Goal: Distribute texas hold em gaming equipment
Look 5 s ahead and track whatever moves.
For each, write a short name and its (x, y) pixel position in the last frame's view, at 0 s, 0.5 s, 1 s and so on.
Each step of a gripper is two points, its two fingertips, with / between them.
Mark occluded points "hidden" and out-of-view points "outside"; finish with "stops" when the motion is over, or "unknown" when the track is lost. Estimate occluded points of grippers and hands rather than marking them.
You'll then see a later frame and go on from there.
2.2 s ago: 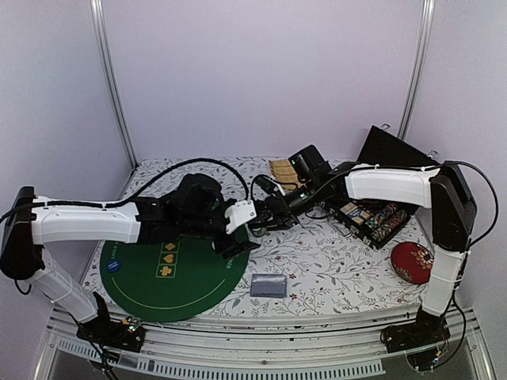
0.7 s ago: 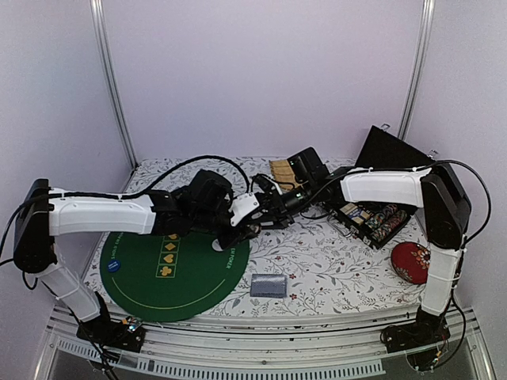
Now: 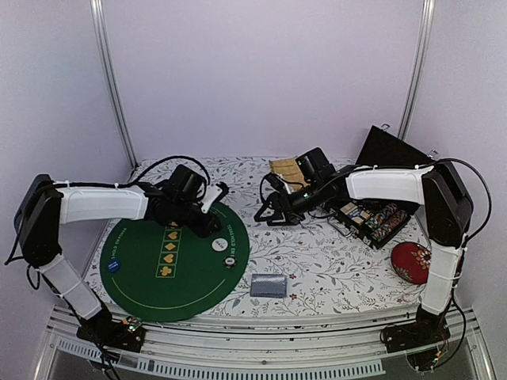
robot's left gripper: (211, 221)/(220, 227) (158, 211)/(169, 213) (140, 220)/(151, 219) (127, 221)/(137, 219) (129, 217)/(139, 214) (126, 217)/(144, 212) (120, 207)/(144, 201) (190, 194)/(214, 202) (225, 252)/(242, 262) (225, 259)/(239, 267) (226, 259)/(236, 265)
robot's right gripper: (256, 220)/(267, 224) (265, 209)/(278, 209) (274, 213)/(288, 211) (277, 213)/(291, 209) (278, 215)/(292, 211) (280, 215)/(294, 211) (281, 211)/(300, 205) (287, 202)/(309, 194) (289, 209)/(312, 202) stops

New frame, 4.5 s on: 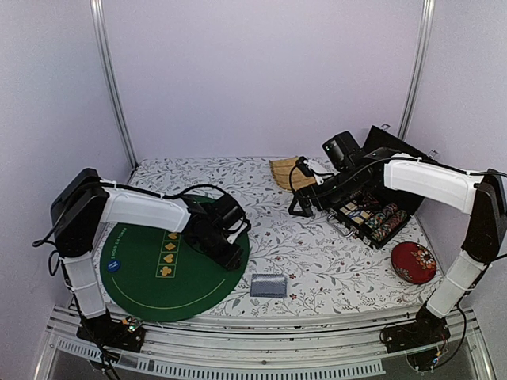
black and white poker chip: hidden hidden hidden hidden (137, 262) (130, 269) (123, 275) stops
robot's left gripper: (225, 259)/(239, 267) (226, 259)/(236, 265) (206, 269)/(216, 274) (167, 269)/(178, 268) (131, 261)/(141, 257) (120, 277)/(128, 271) (109, 274)/(115, 269) (126, 247)/(136, 241) (131, 210)/(155, 203) (135, 191)/(161, 189) (135, 192)/(162, 190)
robot's right gripper: (290, 212)/(313, 204) (290, 212)/(313, 204) (291, 214)/(313, 206) (291, 217)/(311, 207) (296, 211)/(314, 199) (297, 212)/(315, 199) (298, 211)/(316, 199) (311, 201)/(330, 192) (354, 203)/(377, 198) (361, 223)/(378, 212) (366, 226)/(375, 218)

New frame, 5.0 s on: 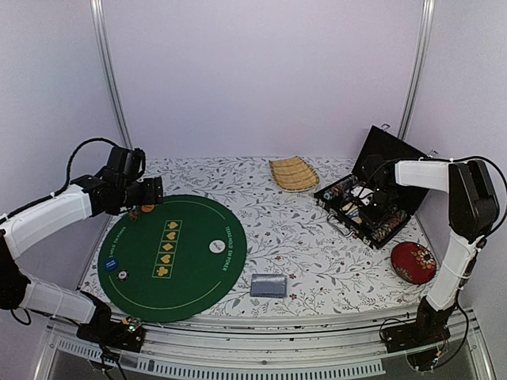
robot's left gripper: (135, 192)/(162, 190) (136, 193)/(162, 191) (136, 193)/(162, 191) (137, 194)/(163, 192) (137, 194)/(163, 192) (137, 194)/(163, 193) (137, 194)/(163, 193) (136, 195)/(163, 194) (136, 194)/(163, 194) (155, 167)/(178, 174) (243, 196)/(257, 229)
robot's right gripper: (367, 227)/(376, 219) (368, 227)/(377, 219) (372, 228)/(386, 215) (367, 230)/(379, 218) (366, 228)/(376, 219) (365, 228)/(375, 219) (365, 228)/(378, 217) (367, 232)/(381, 222) (372, 228)/(378, 223) (354, 173)/(361, 172) (260, 218)/(264, 221)

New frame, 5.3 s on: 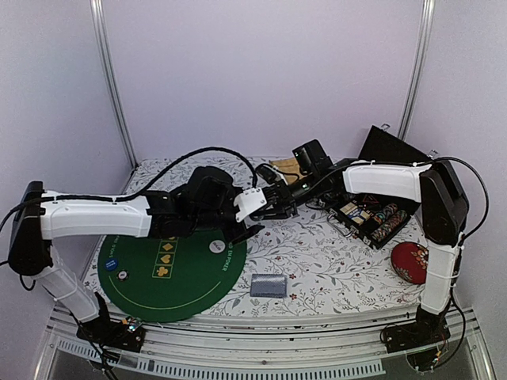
robot's left gripper: (252, 203)/(262, 227) (252, 202)/(262, 221) (255, 207)/(261, 220) (236, 218)/(244, 229) (165, 247)/(177, 248) (117, 269)/(128, 262) (115, 280)/(125, 274) (116, 278)/(125, 271) (114, 280)/(130, 268) (108, 267)/(129, 251) (107, 235)/(131, 220)
robot's right gripper: (253, 214)/(255, 218) (252, 215)/(255, 218) (253, 216)/(255, 220) (253, 208)/(263, 218) (262, 202)/(278, 205) (277, 212)/(292, 207) (282, 208)/(296, 204) (283, 209)/(296, 204) (283, 210)/(297, 205) (269, 226)/(285, 211) (257, 244)/(270, 231)

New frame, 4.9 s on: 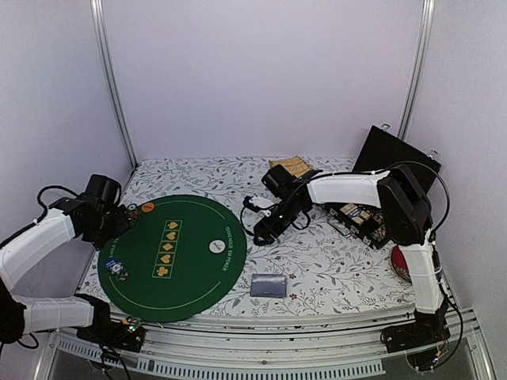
green and white poker chip: (260, 240) hidden hidden hidden (316, 229) (316, 229) hidden hidden (316, 229) (316, 229) hidden
deck of blue-backed cards: (269, 286) (269, 286) (269, 286) (269, 286) (269, 286) (269, 286) (269, 286) (268, 286) (267, 283) (265, 268) (268, 258)
blue-backed playing card: (269, 283) (269, 283) (269, 283) (269, 283) (269, 283) (269, 283) (269, 283) (268, 283) (267, 281) (265, 267) (268, 256)
robot's left gripper: (106, 239)/(129, 223) (110, 231)/(134, 218) (111, 228)/(135, 216) (118, 222)/(142, 213) (211, 209)/(232, 232) (258, 259)/(260, 292) (241, 265)/(248, 294) (228, 265)/(240, 280) (223, 258)/(236, 271) (207, 247)/(222, 259) (225, 245)/(242, 253)
robot's right gripper: (256, 243)/(269, 230) (251, 244)/(261, 232) (260, 239)/(267, 231) (309, 229)/(318, 223) (303, 217)/(325, 204) (303, 227)/(313, 212) (290, 304)/(288, 272) (278, 301)/(276, 270) (268, 298)/(268, 276) (265, 274)/(270, 255) (265, 270)/(274, 244)

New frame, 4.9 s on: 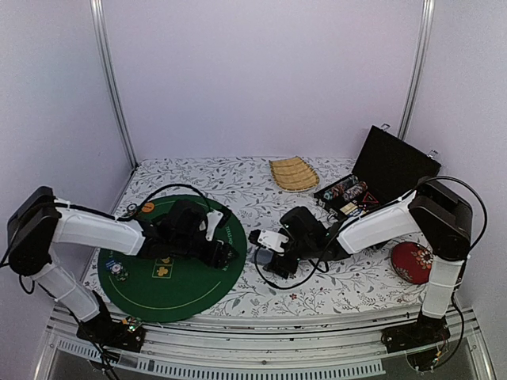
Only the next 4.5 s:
blue-backed playing card: (269, 256) (268, 256) (268, 256) (268, 256) (267, 256) (261, 254) (260, 249) (243, 236) (211, 223) (180, 218)
robot's left gripper: (221, 247)/(238, 255) (237, 248)/(256, 250) (247, 245)/(263, 247) (251, 247)/(266, 251) (250, 248)/(259, 252) (251, 250)/(251, 250) (247, 249)/(247, 249) (240, 231)/(240, 231) (194, 212)/(194, 212) (167, 212)/(167, 212)
robot's right gripper: (266, 269)/(274, 245) (274, 268)/(285, 238) (282, 243)/(298, 215) (281, 243)/(297, 215) (282, 245)/(298, 216) (283, 244)/(299, 215) (283, 244)/(298, 216) (283, 245)/(298, 216) (283, 237)/(297, 207) (282, 234)/(296, 203)

